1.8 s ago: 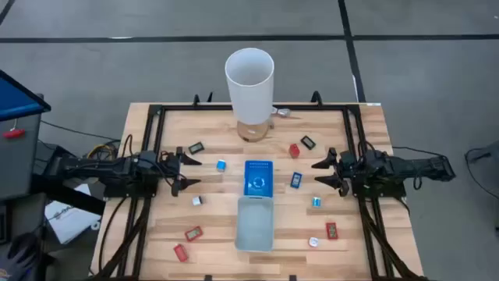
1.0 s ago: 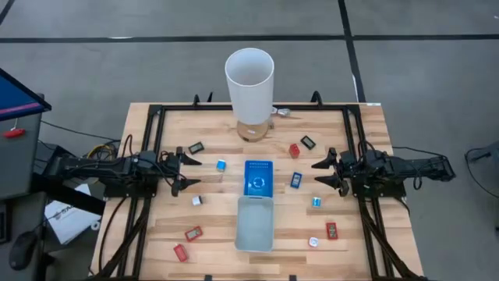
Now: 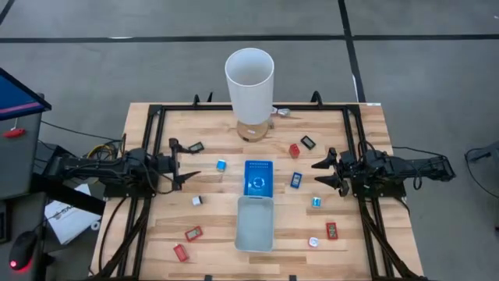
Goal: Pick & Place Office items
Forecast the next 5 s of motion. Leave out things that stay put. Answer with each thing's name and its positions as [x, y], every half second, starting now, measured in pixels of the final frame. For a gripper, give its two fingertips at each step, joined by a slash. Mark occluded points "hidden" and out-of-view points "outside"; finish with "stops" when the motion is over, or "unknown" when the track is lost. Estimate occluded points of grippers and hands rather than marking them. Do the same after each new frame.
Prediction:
robot's left gripper: [199, 152]/[201, 171] [199, 149]/[197, 162] [201, 155]/[194, 162] [203, 160]/[192, 166] [202, 139]/[198, 143] [184, 123]/[173, 132] [193, 104]/[189, 116] [192, 101]/[188, 114] [195, 103]/[192, 116] [196, 103]/[193, 114] [199, 104]/[196, 114]
robot's right gripper: [314, 178]/[311, 167] [313, 176]/[311, 164] [317, 157]/[314, 152] [337, 141]/[328, 140] [348, 127]/[338, 121] [304, 110]/[314, 102] [291, 134]/[304, 128] [279, 143]/[290, 136] [298, 153]/[309, 150] [291, 155]/[301, 151] [287, 152]/[297, 148]

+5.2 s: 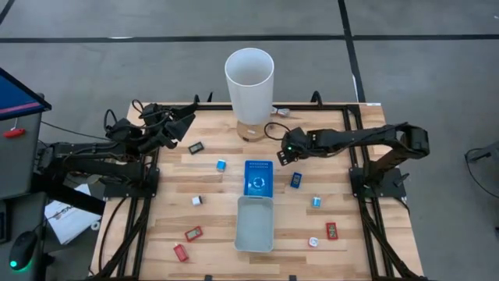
robot's left gripper: [199, 104]/[196, 114] [199, 104]/[196, 114] [198, 104]/[195, 114] [199, 105]/[195, 115] [200, 106]/[196, 117] [207, 125]/[202, 138] [213, 145]/[209, 159] [213, 150]/[209, 166] [207, 146]/[208, 162] [194, 137]/[196, 152] [194, 141]/[194, 157]
robot's right gripper: [287, 153]/[297, 149] [292, 148]/[303, 145] [287, 154]/[298, 152] [288, 153]/[298, 151] [292, 155]/[296, 154] [298, 184]/[302, 181] [289, 212]/[290, 206] [265, 214]/[264, 207] [252, 221]/[251, 214] [251, 226]/[252, 219] [250, 214]/[251, 207]

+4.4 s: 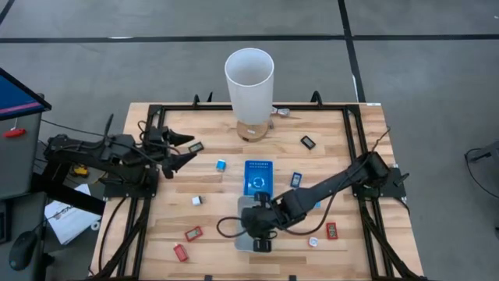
robot's left gripper: [195, 138]/[197, 153] [193, 140]/[194, 156] [194, 142]/[195, 158] [196, 143]/[197, 159] [197, 145]/[199, 161] [197, 145]/[199, 161] [197, 145]/[199, 161] [199, 153]/[197, 170] [202, 206]/[192, 222] [168, 231]/[159, 250] [173, 229]/[162, 245]
robot's right gripper: [250, 228]/[250, 221] [251, 216]/[251, 209] [253, 217]/[253, 211] [254, 223]/[254, 217] [256, 223]/[256, 217] [253, 219]/[254, 210] [252, 220]/[254, 209] [251, 214]/[253, 202] [251, 211]/[254, 199] [257, 221]/[261, 209] [259, 225]/[263, 213]

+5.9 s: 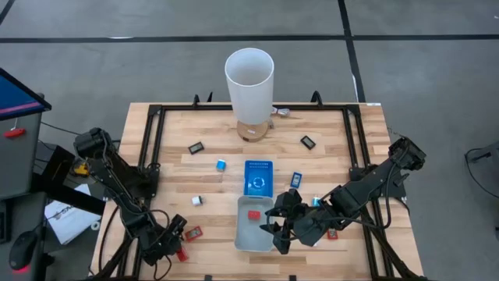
red rectangular stamp: [181, 253] [188, 253] [196, 254] [196, 254] [196, 254] [203, 250] [220, 241] [238, 232] [241, 225] [240, 219] [239, 212]
robot's left gripper: [183, 241]/[173, 254] [180, 248]/[175, 254] [184, 254]/[184, 254] [188, 246]/[183, 259] [192, 249]/[189, 262] [194, 251]/[193, 257] [213, 234]/[211, 241] [238, 229]/[237, 236] [247, 220]/[246, 227] [244, 211]/[243, 218] [238, 214]/[237, 221]
robot's right gripper: [260, 226]/[265, 214] [260, 225]/[265, 214] [257, 224]/[262, 212] [259, 227]/[263, 214] [260, 229]/[265, 217] [260, 229]/[264, 216] [249, 227]/[253, 213] [245, 218]/[249, 205] stops

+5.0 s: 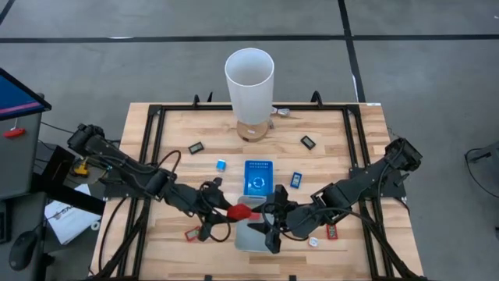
red rectangular stamp: [239, 212] [239, 219] [245, 225] [248, 226] [246, 222] [244, 219] [243, 217] [242, 214] [246, 216] stops
robot's left gripper: [238, 214]/[237, 221] [237, 218]/[236, 225] [247, 229]/[245, 236] [249, 226]/[248, 234] [245, 219]/[244, 227] [245, 215]/[243, 222] [243, 211]/[242, 218] [242, 203]/[241, 206] [234, 215]/[234, 215] [206, 221]/[206, 228] [195, 230]/[195, 242]
robot's right gripper: [246, 221]/[250, 208] [246, 221]/[249, 208] [244, 217]/[248, 204] [244, 215]/[248, 202] [245, 215]/[249, 202] [244, 216]/[249, 203] [245, 218]/[249, 205] [246, 219]/[250, 206] [249, 223]/[253, 209] [251, 225]/[256, 212] [257, 226]/[262, 213]

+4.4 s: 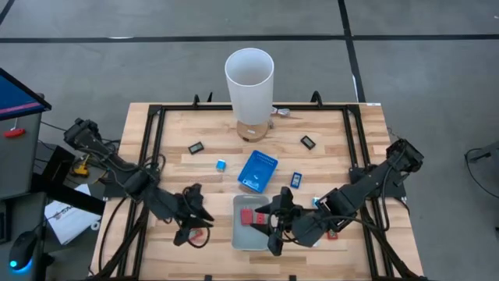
small white stamp: hidden hidden [197, 201] [197, 201] [199, 199] [204, 197] hidden hidden hidden [227, 208] [244, 227]
robot's left gripper: [214, 221]/[213, 226] [194, 229]/[194, 241] [199, 217]/[200, 230] [195, 194]/[198, 206] [194, 193]/[197, 203] [206, 202]/[206, 203] [211, 201]/[210, 212] [212, 191]/[210, 204] [210, 194]/[210, 202] [228, 210]/[226, 216] [248, 224]/[247, 231]
robot's right gripper: [251, 224]/[255, 211] [255, 225]/[260, 213] [260, 224]/[266, 212] [262, 222]/[269, 211] [264, 222]/[270, 210] [263, 219]/[269, 208] [264, 222]/[270, 211] [264, 222]/[270, 210] [264, 221]/[271, 210] [266, 223]/[272, 212] [269, 224]/[275, 213]

